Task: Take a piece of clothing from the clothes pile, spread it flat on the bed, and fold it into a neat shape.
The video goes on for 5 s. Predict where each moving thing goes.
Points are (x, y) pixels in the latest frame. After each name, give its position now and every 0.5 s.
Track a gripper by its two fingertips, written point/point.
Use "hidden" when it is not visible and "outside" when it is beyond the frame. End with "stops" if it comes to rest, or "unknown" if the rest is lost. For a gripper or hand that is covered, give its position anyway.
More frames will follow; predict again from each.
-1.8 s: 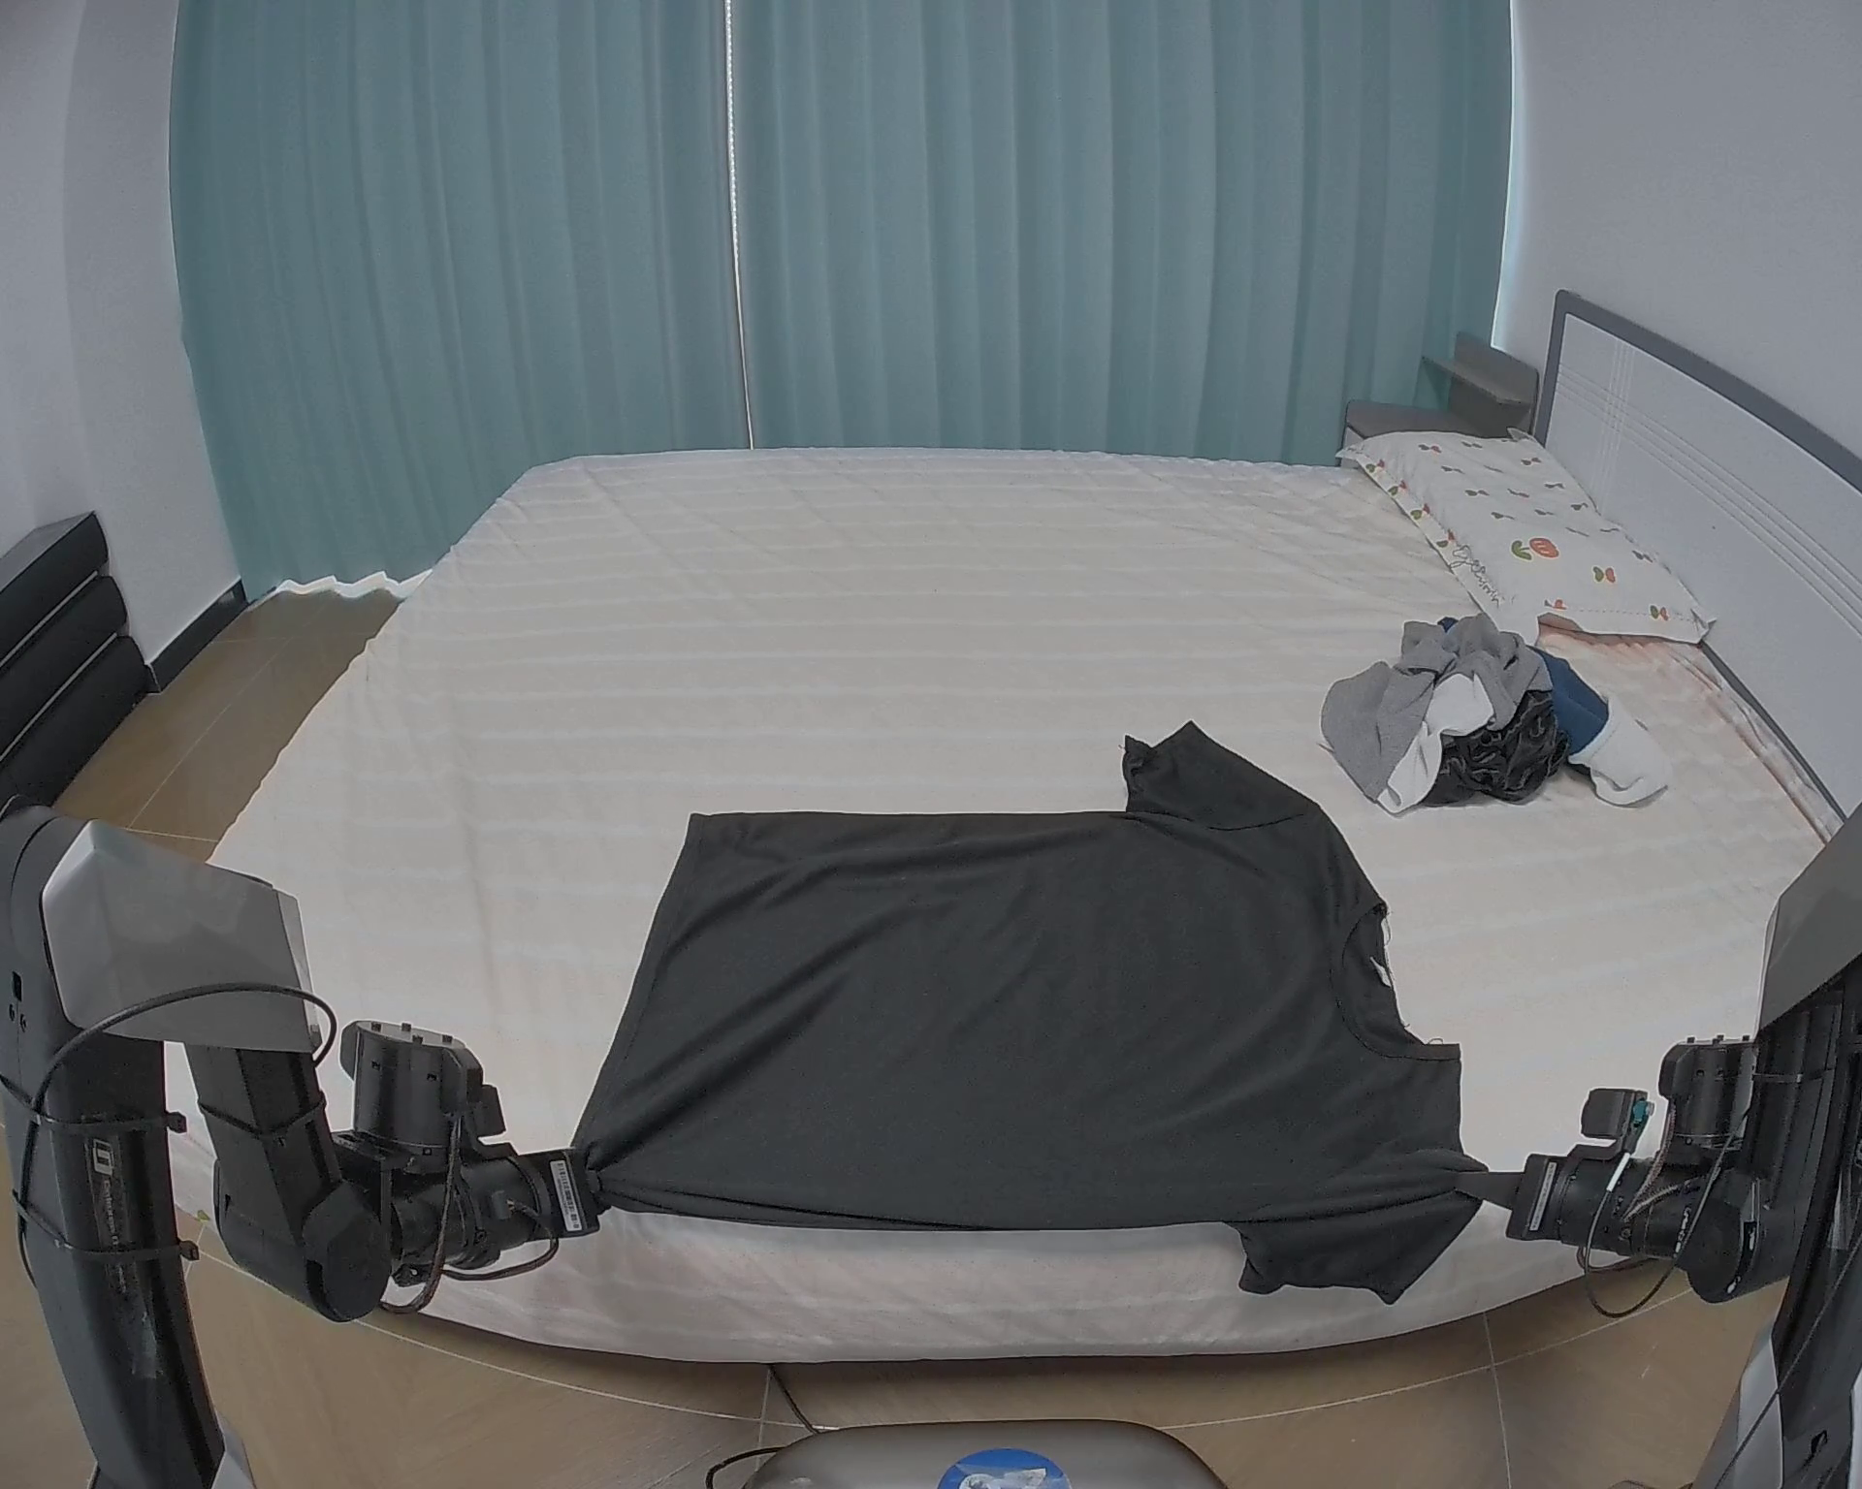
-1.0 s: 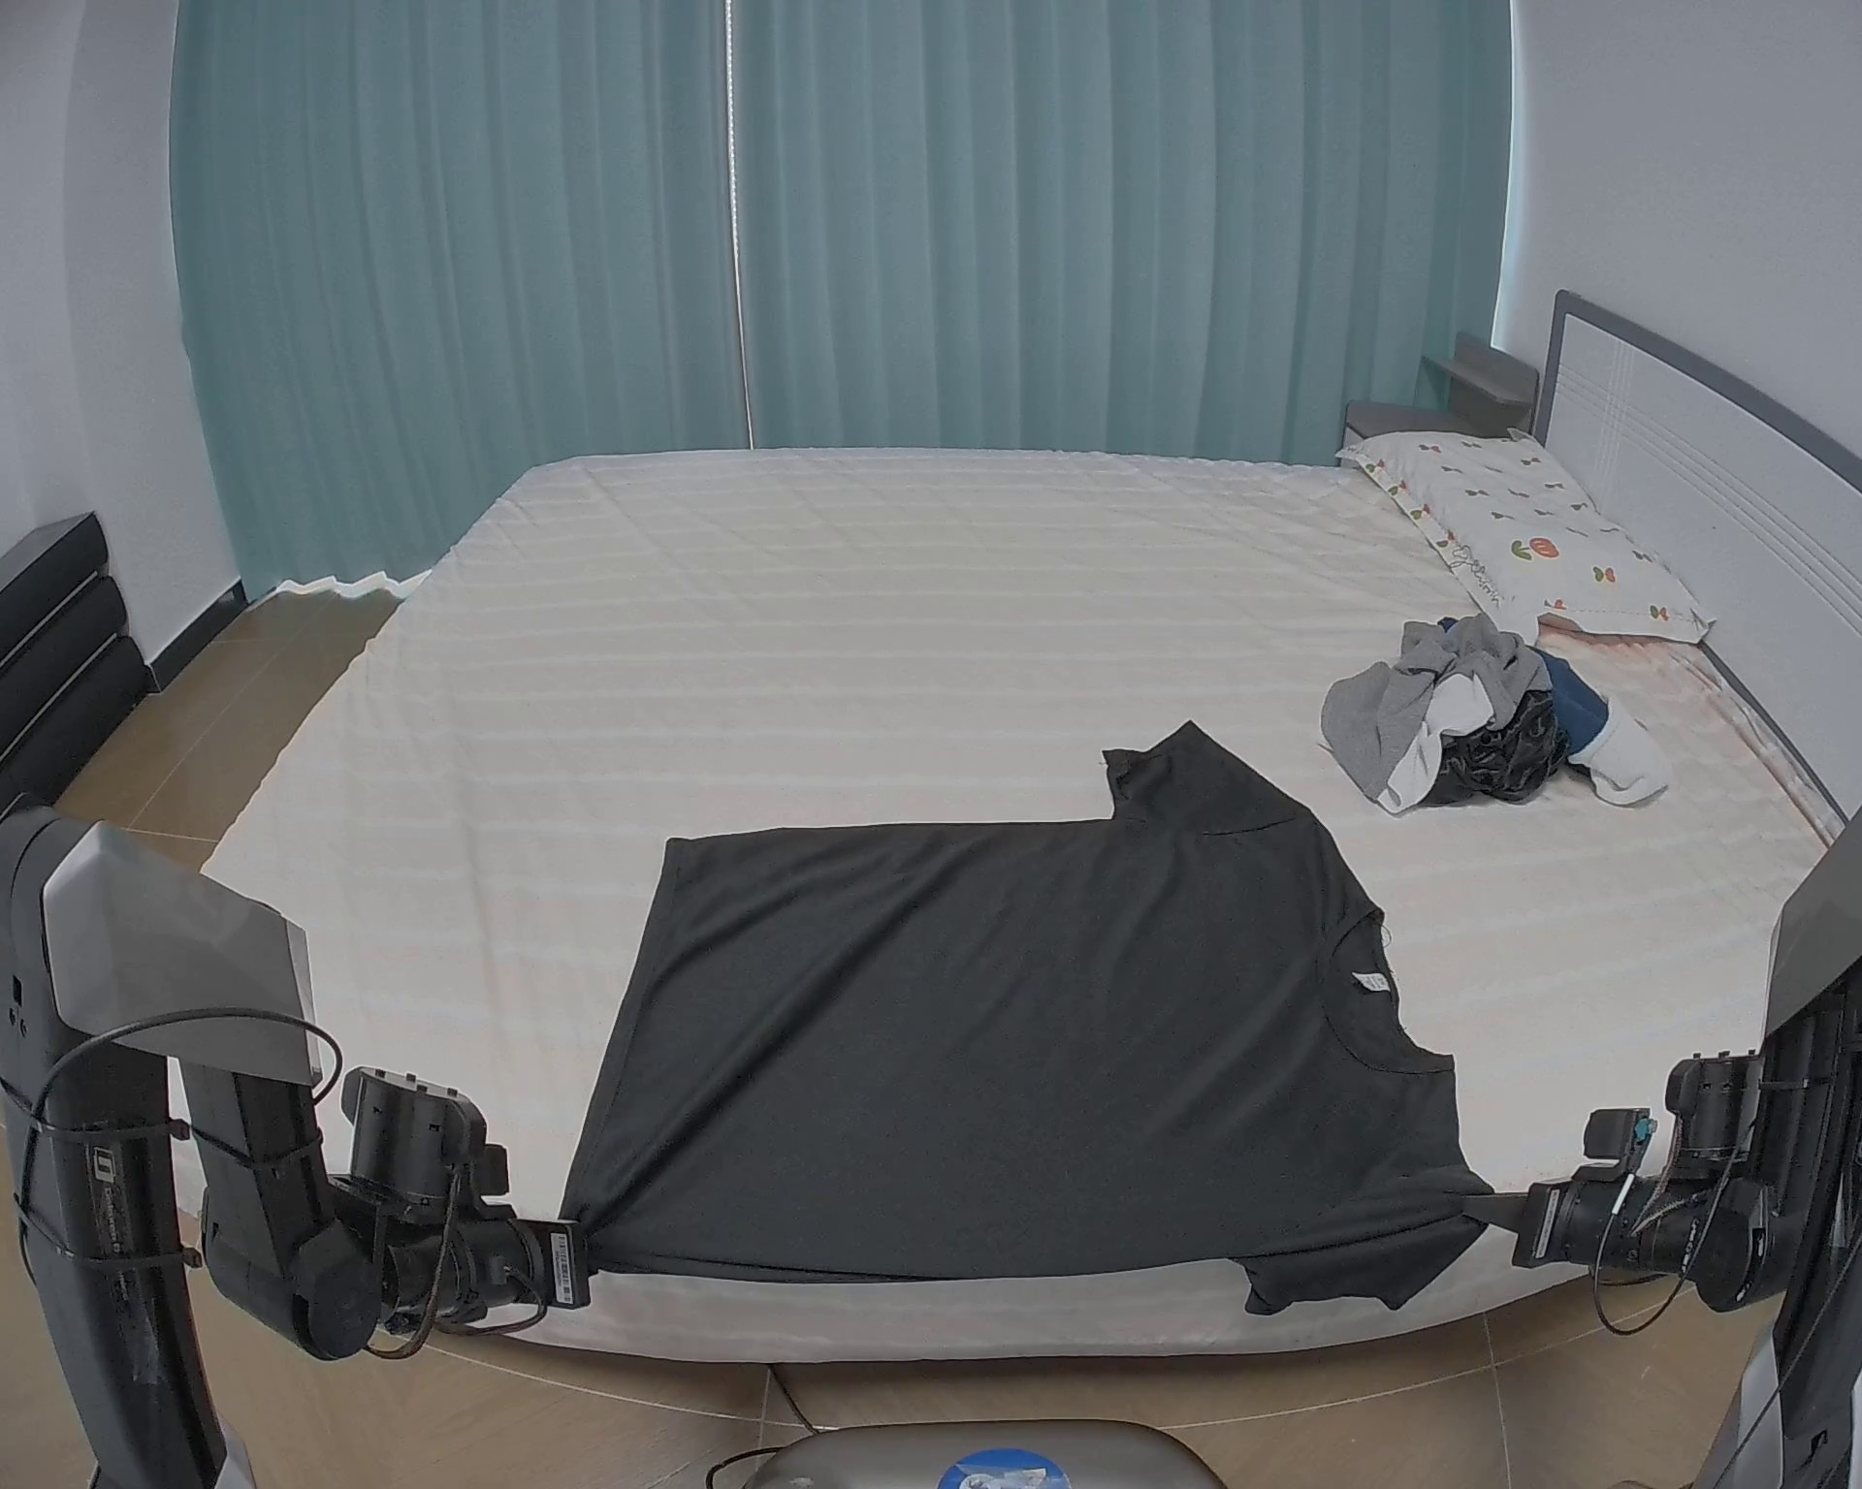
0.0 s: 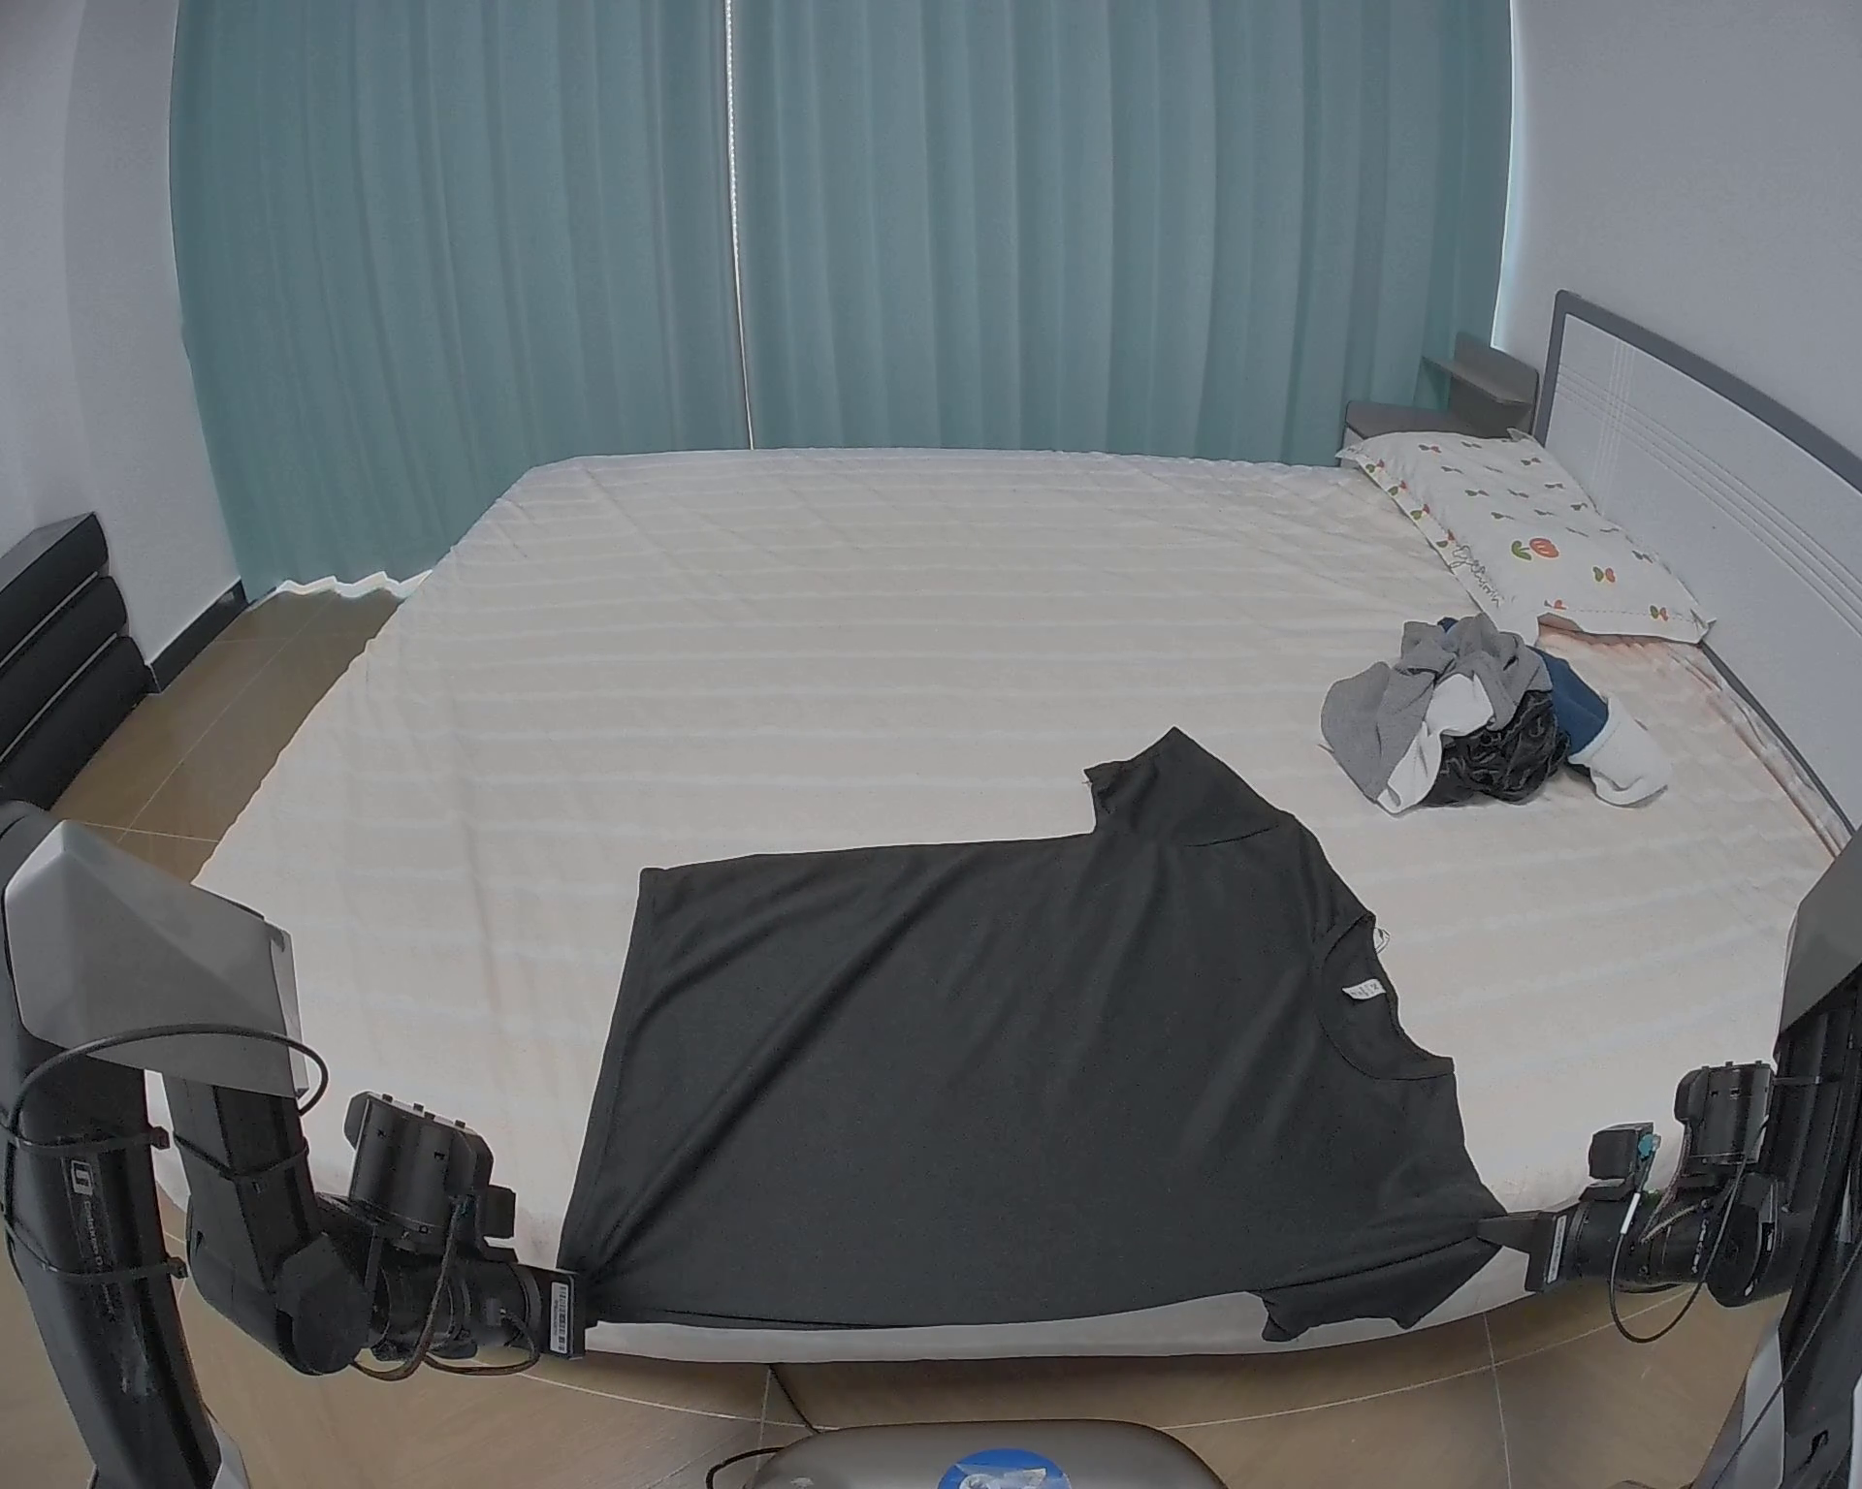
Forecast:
black T-shirt: (1027, 1076) (1039, 1035) (1039, 997) (1033, 985) (1033, 983) (1033, 983) (1033, 983) (1033, 983) (1035, 1002) (1038, 1031) (1040, 1063)
robot's left gripper: (566, 1291)/(573, 1293) (562, 1192)/(568, 1192) (572, 1088)/(578, 1085) (585, 1021)/(590, 1016) (608, 1017)/(612, 1013) (616, 1025)/(621, 1021) (622, 1033)/(627, 1028) (581, 1061)/(656, 981) (550, 1045)/(606, 947) stops
robot's right gripper: (1489, 1221)/(1493, 1219) (1493, 1164)/(1497, 1163) (1467, 1027)/(1471, 1027) (1436, 974)/(1440, 976) (1406, 966)/(1409, 968) (1398, 963)/(1402, 965) (1389, 977)/(1393, 980) (1367, 931)/(1429, 990) (1389, 823)/(1441, 899) (1369, 785)/(1421, 866) (1392, 886)/(1445, 966)

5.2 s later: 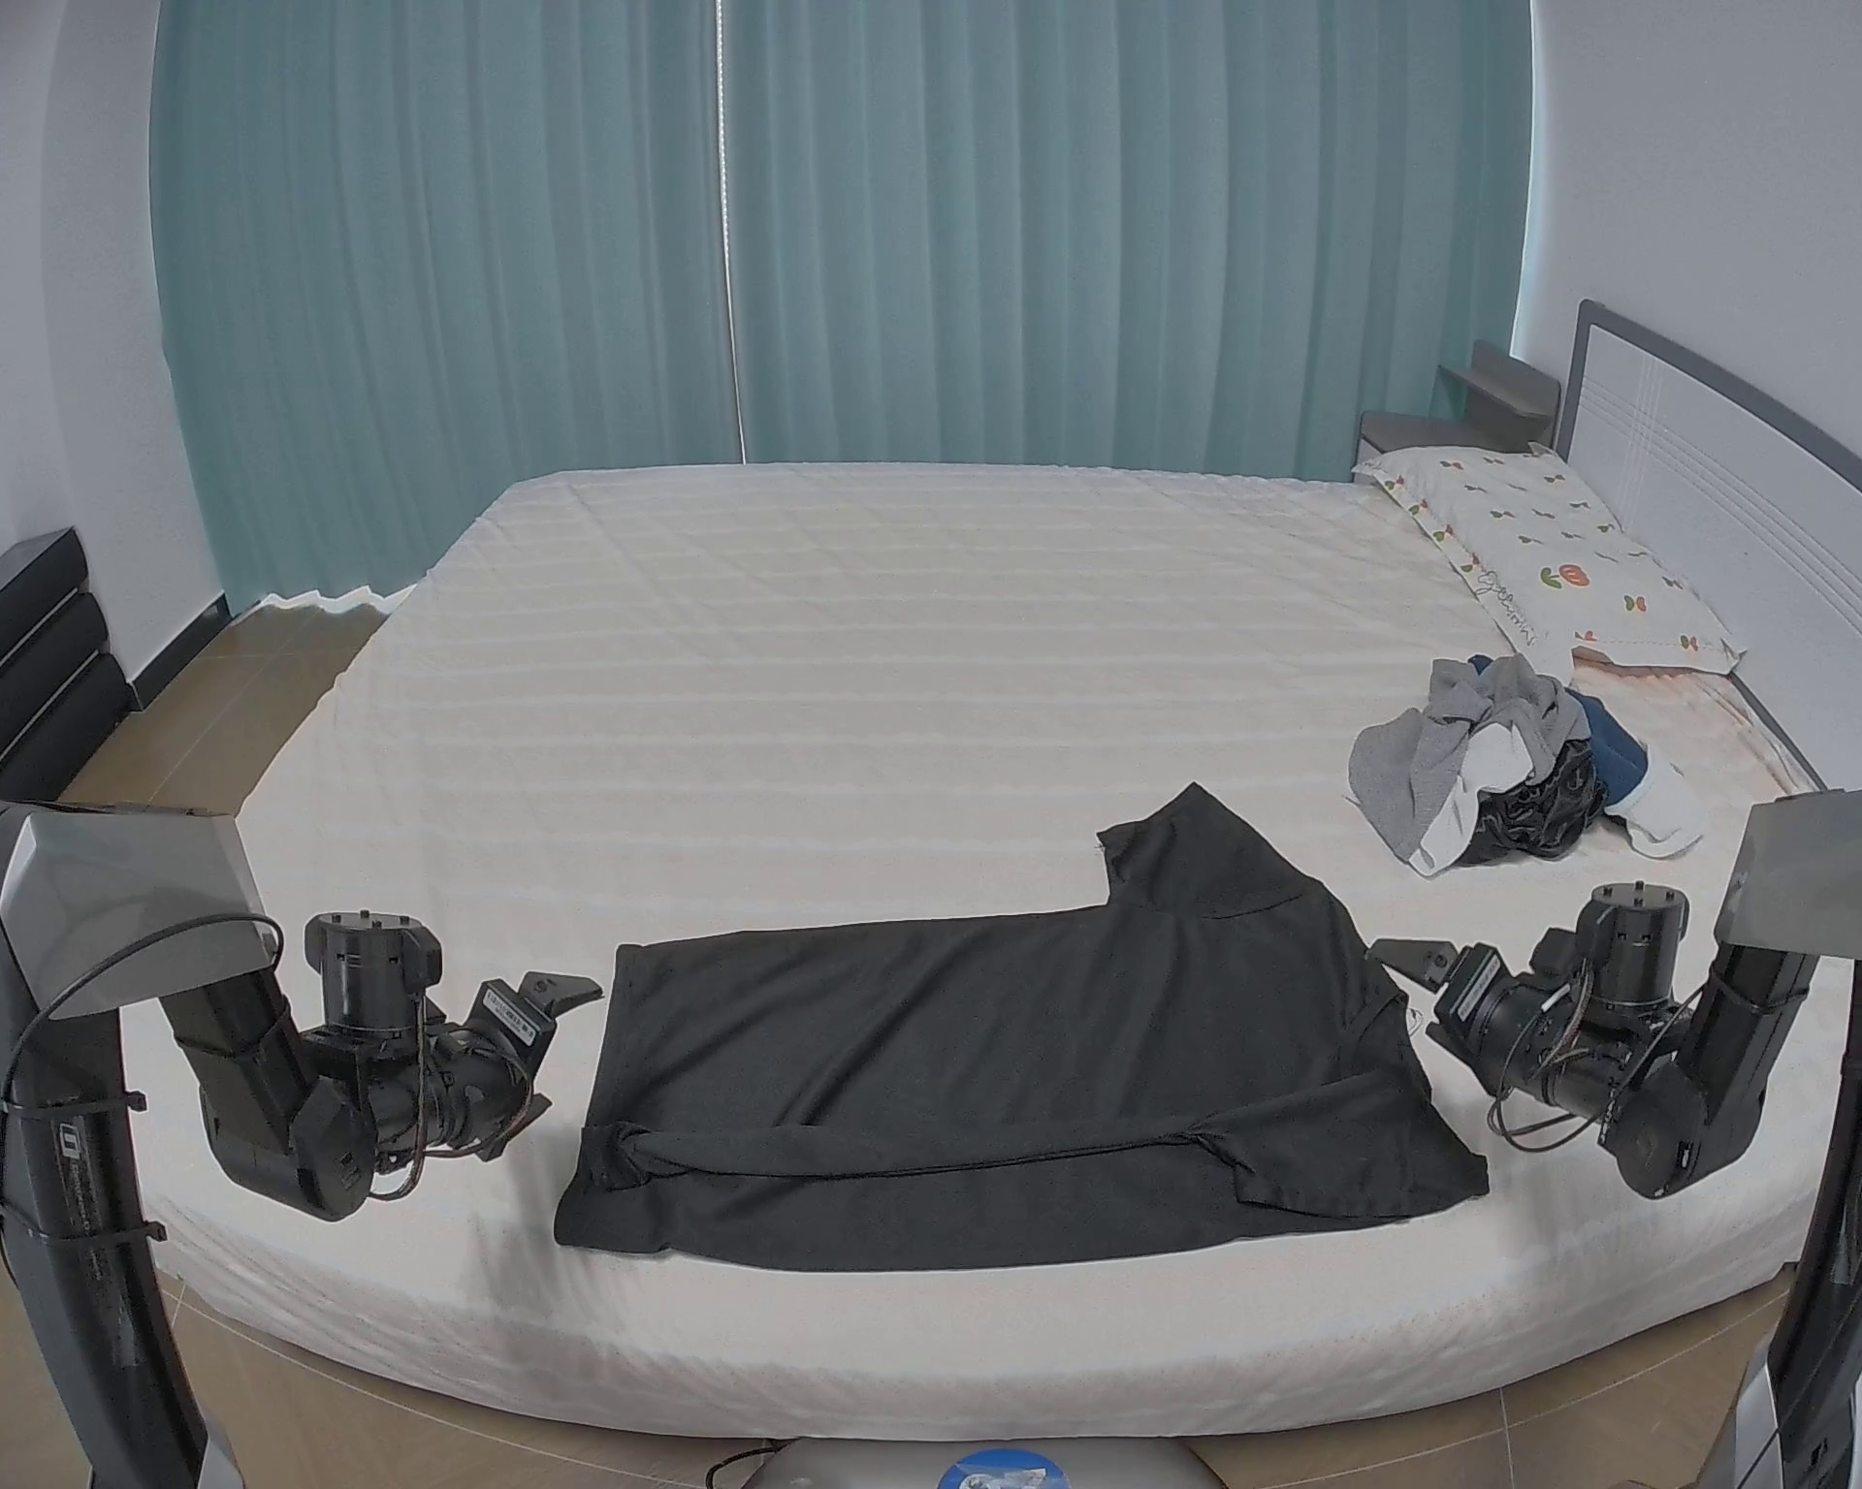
robot's left gripper: (544, 1093)/(594, 988) (575, 1145)/(654, 1064) (582, 1156)/(677, 1095) (602, 1116)/(615, 1109) (586, 1109)/(591, 1105) (547, 1105)/(619, 1018) (625, 1144)/(712, 1064) (674, 1171)/(773, 1101) (657, 1111)/(747, 1035) (606, 1049)/(676, 961) (558, 1055)/(613, 955)
robot's right gripper: (1381, 941)/(1435, 1018) (1350, 1026)/(1407, 1098) stops

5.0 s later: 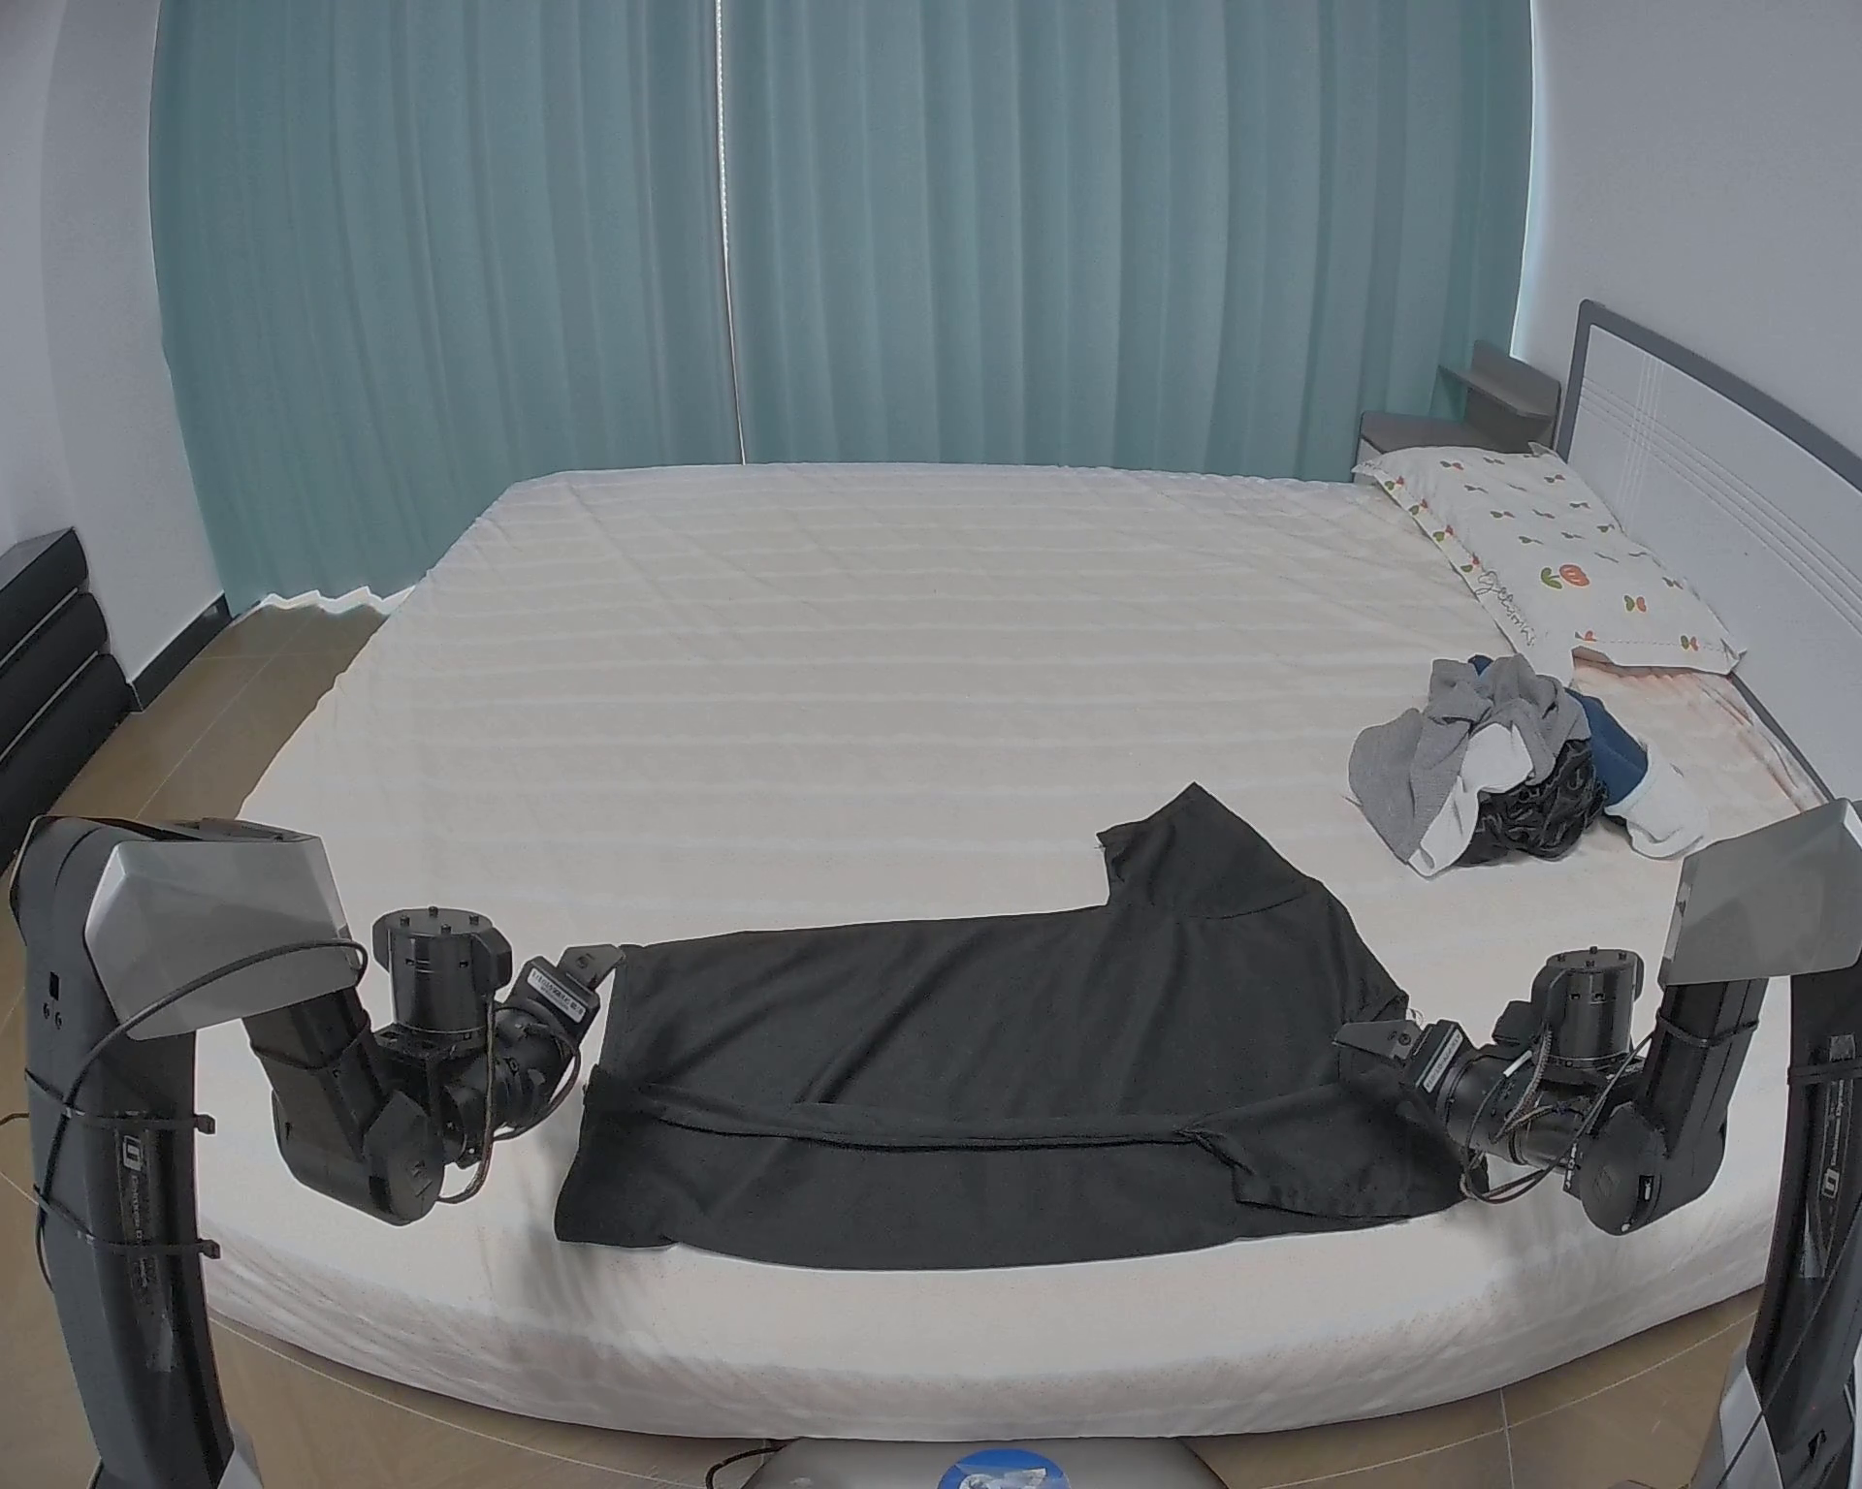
robot's left gripper: (558, 1055)/(613, 955) (603, 1124)/(681, 1039) (600, 1116)/(689, 1042) (611, 1067)/(629, 1051) (593, 1064)/(597, 1059) stops
robot's right gripper: (1346, 1027)/(1403, 1098) (1346, 1028)/(1403, 1099) (1346, 1027)/(1403, 1098) (1345, 1027)/(1404, 1097) (1359, 1011)/(1420, 1078) (1377, 988)/(1442, 1042) (1376, 1007)/(1437, 1055) (1360, 1063)/(1424, 1089) (1349, 1078)/(1417, 1102) (1393, 1066)/(1397, 1068) (1403, 1048)/(1407, 1050)

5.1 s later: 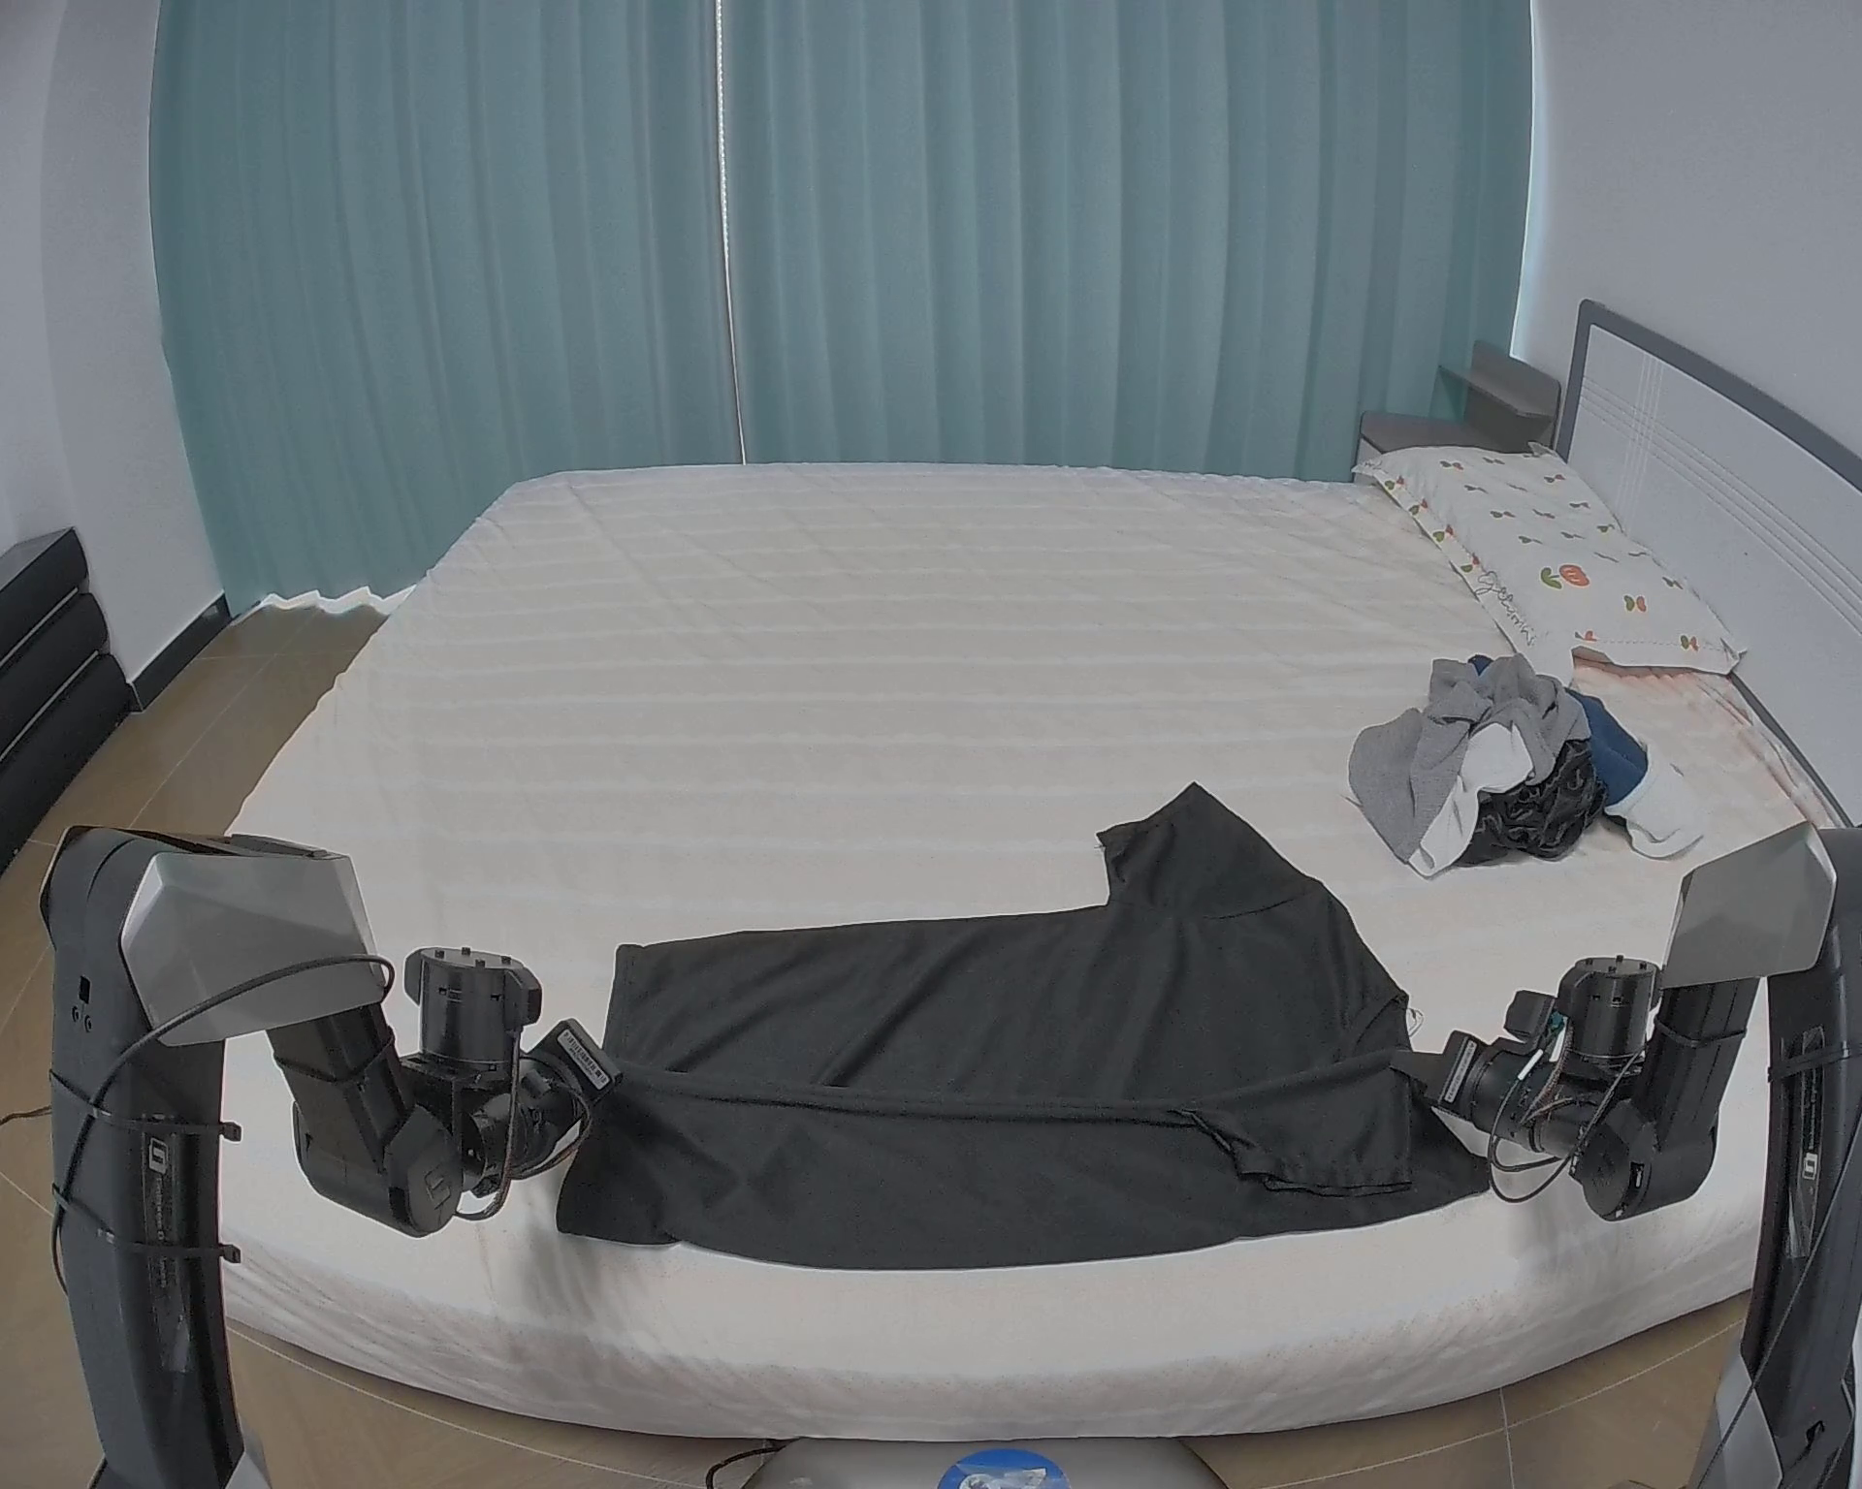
robot's left gripper: (592, 1073)/(596, 1068) (557, 1107)/(631, 1037) (529, 1161)/(615, 1093) (544, 1202)/(642, 1146) (594, 1191)/(600, 1188) (592, 1193)/(597, 1190) (593, 1193)/(598, 1190) (593, 1192)/(598, 1189) (591, 1190)/(596, 1188) (565, 1181)/(571, 1179) (540, 1197)/(547, 1196)
robot's right gripper: (1402, 1049)/(1405, 1051) (1382, 1037)/(1423, 1058) (1405, 1005)/(1461, 1060) (1411, 1024)/(1469, 1078) (1389, 1079)/(1456, 1120) (1336, 1164)/(1413, 1195) (1341, 1193)/(1424, 1221) (1350, 1174)/(1434, 1213) (1395, 1194)/(1400, 1195) (1412, 1194)/(1416, 1196) (1422, 1234)/(1427, 1235)

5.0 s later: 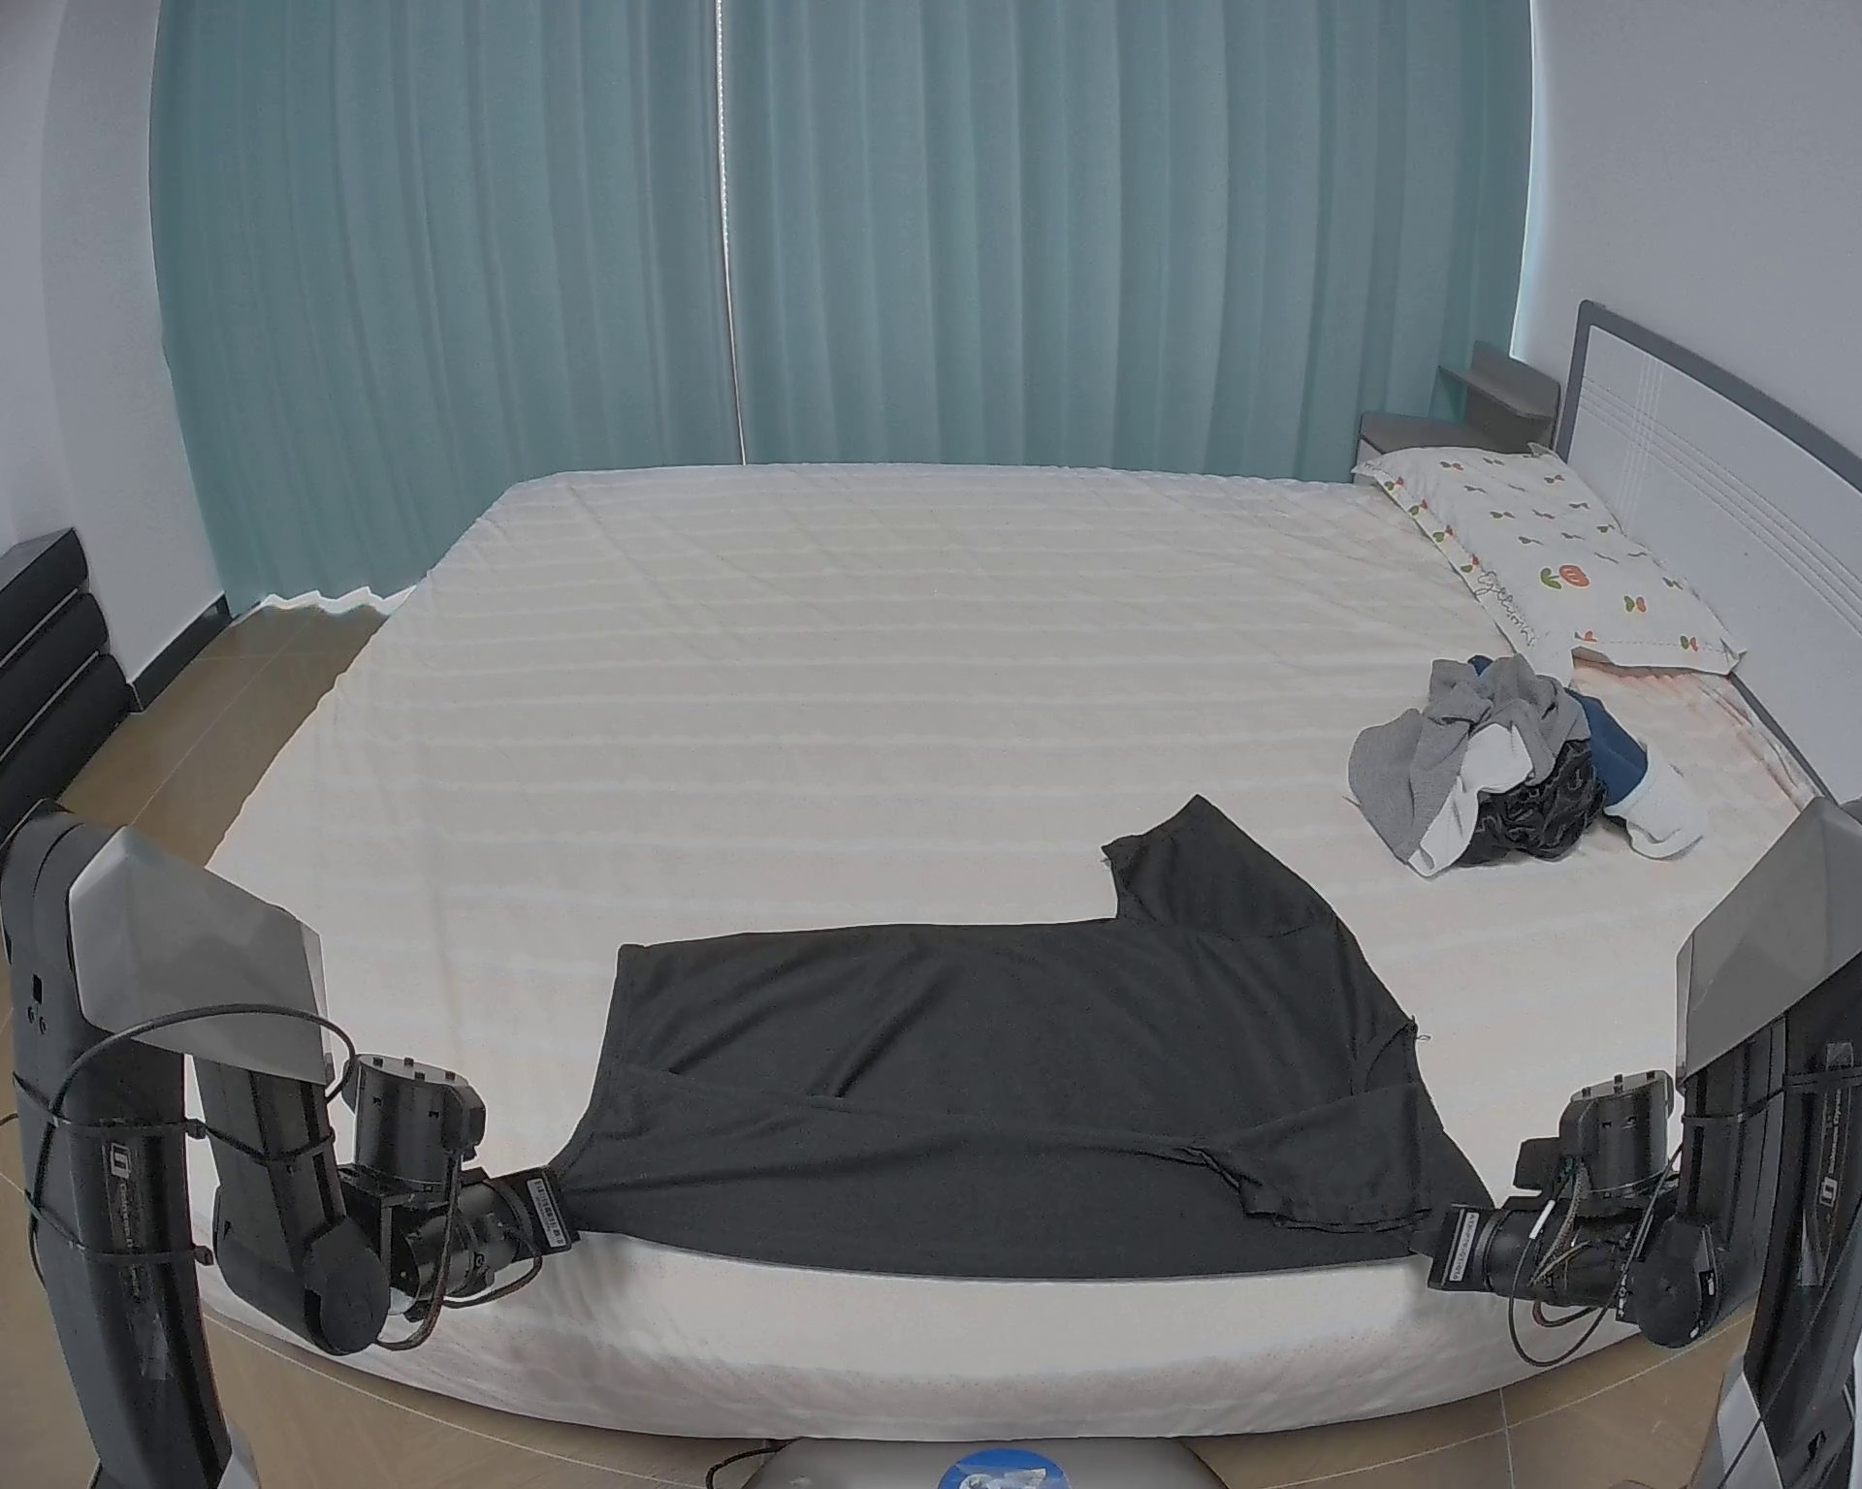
robot's left gripper: (540, 1197)/(547, 1196) (527, 1242)/(533, 1242) (502, 1252)/(558, 1249) (463, 1195)/(583, 1183) (492, 1134)/(588, 1078) (554, 1131)/(643, 1069) (566, 1141)/(656, 1081) (567, 1145)/(656, 1086) (566, 1146)/(655, 1087) (572, 1143)/(646, 1093) (561, 1141)/(566, 1138)
robot's right gripper: (1422, 1234)/(1427, 1235) (1420, 1253)/(1425, 1253) (1394, 1252)/(1438, 1252) (1394, 1151)/(1486, 1164) (1415, 1129)/(1506, 1142) (1377, 1114)/(1461, 1140) (1350, 1115)/(1428, 1141) (1377, 1122)/(1392, 1128) (1404, 1105)/(1408, 1106) stops

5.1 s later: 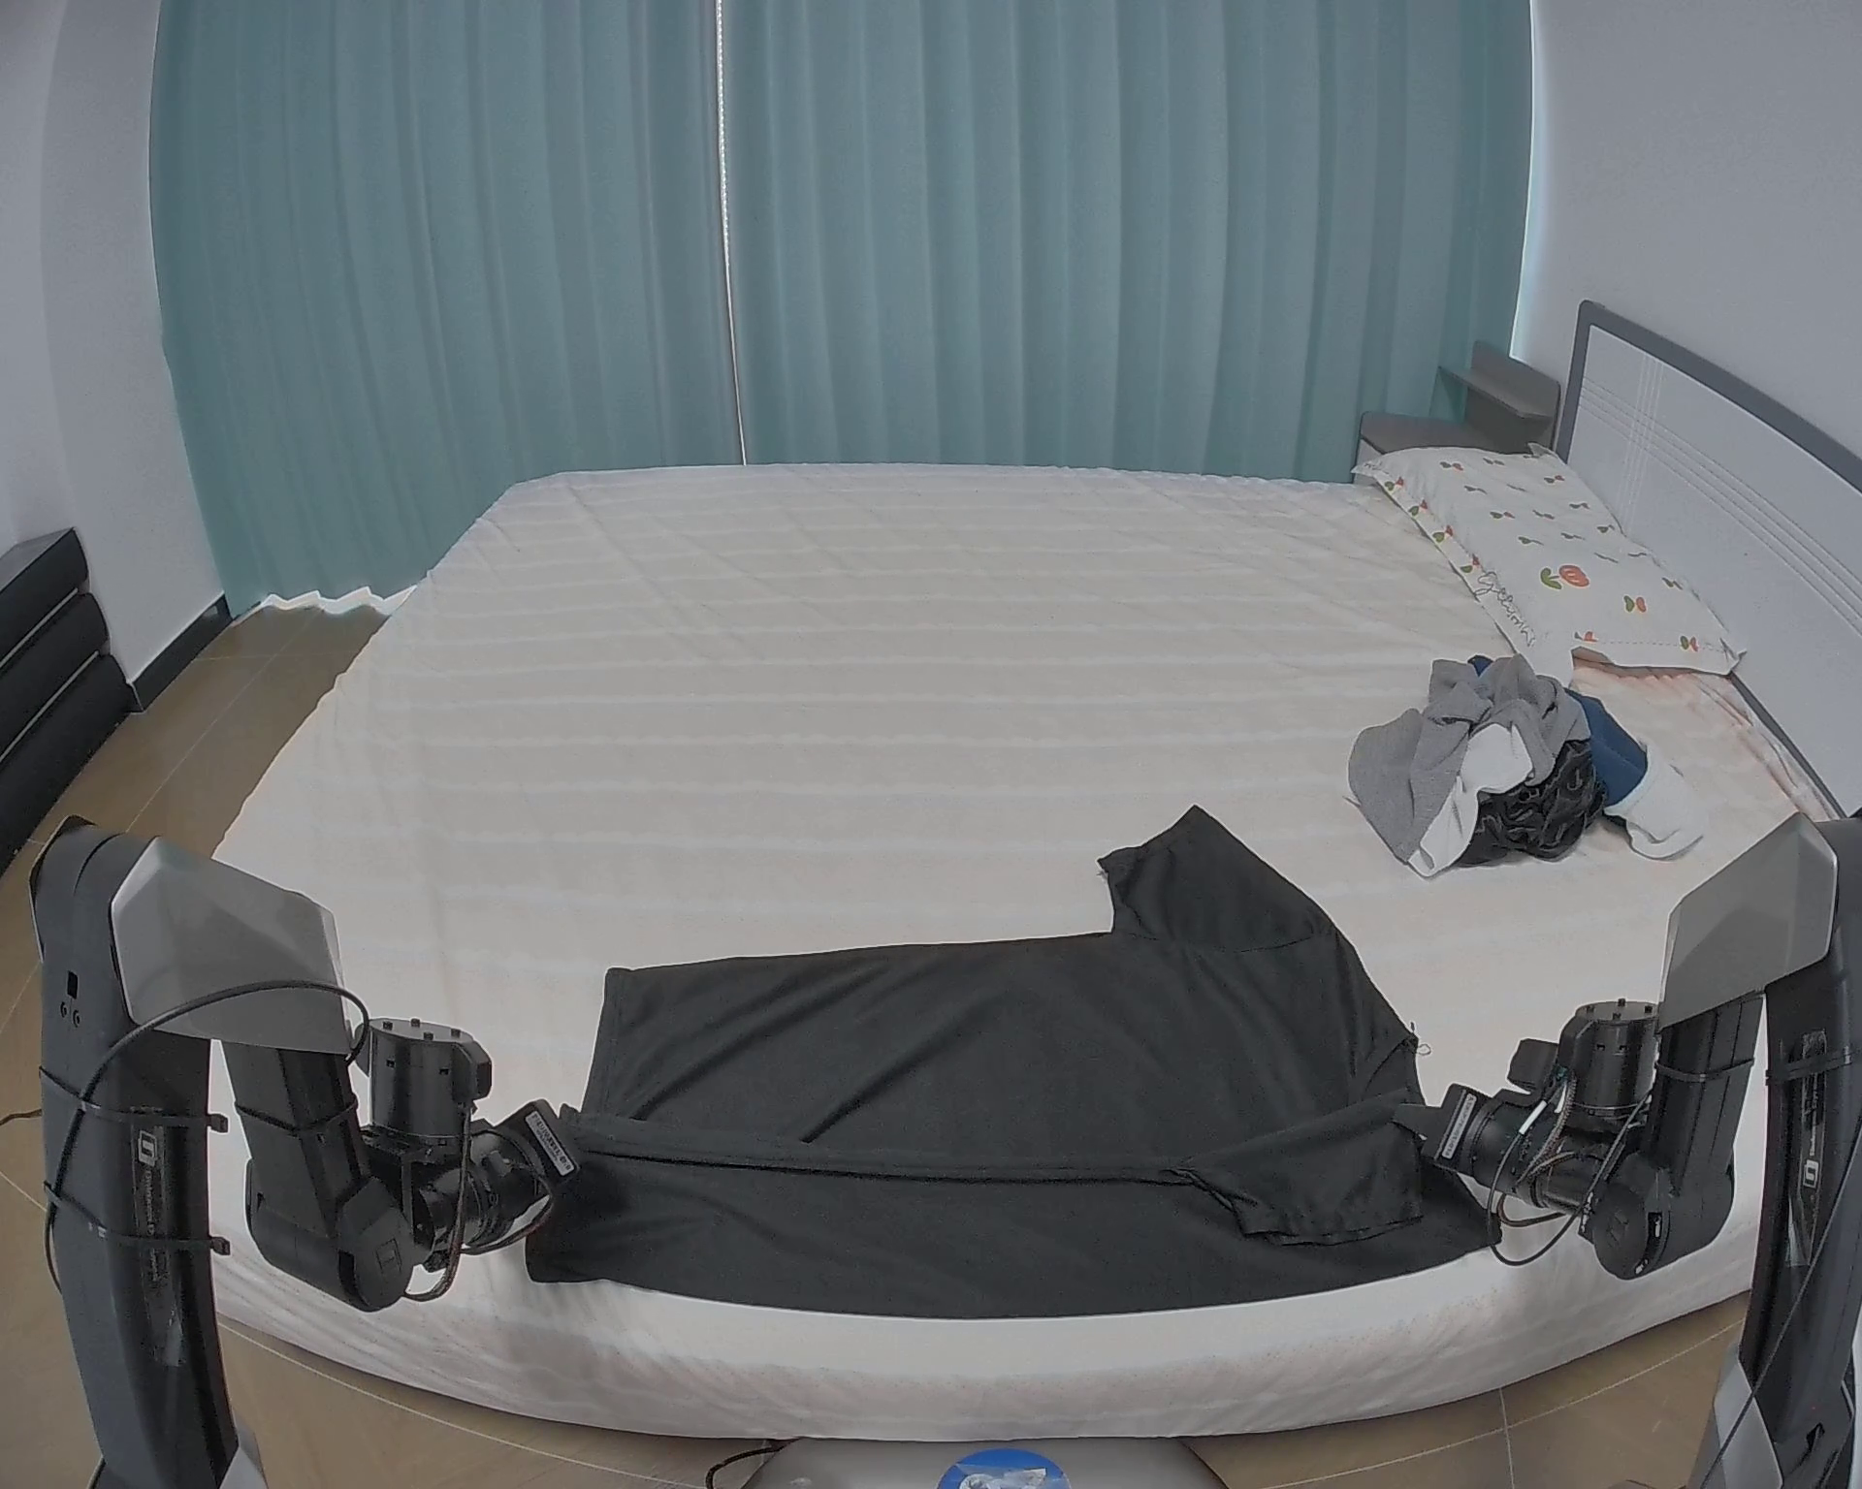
black T-shirt: (1039, 1111) (1039, 1111) (1039, 1111) (1039, 1111) (1039, 1119) (1042, 1143) stops
robot's left gripper: (559, 1146)/(564, 1142) (548, 1148)/(553, 1145) (549, 1153)/(555, 1150) (535, 1164)/(581, 1137) (497, 1164)/(590, 1104) (497, 1133)/(583, 1064) (501, 1104)/(585, 1032) (527, 1023)/(610, 949) (579, 1003)/(660, 937) (588, 1029)/(674, 971) (618, 999)/(624, 995)
robot's right gripper: (1404, 1104)/(1408, 1105) (1413, 1082)/(1418, 1084) (1414, 1069)/(1417, 1071) (1387, 1081)/(1422, 1096) (1419, 1001)/(1473, 1066) (1442, 961)/(1491, 1030) (1430, 980)/(1481, 1048) (1423, 1004)/(1474, 1071) (1408, 1030)/(1460, 1096) stops

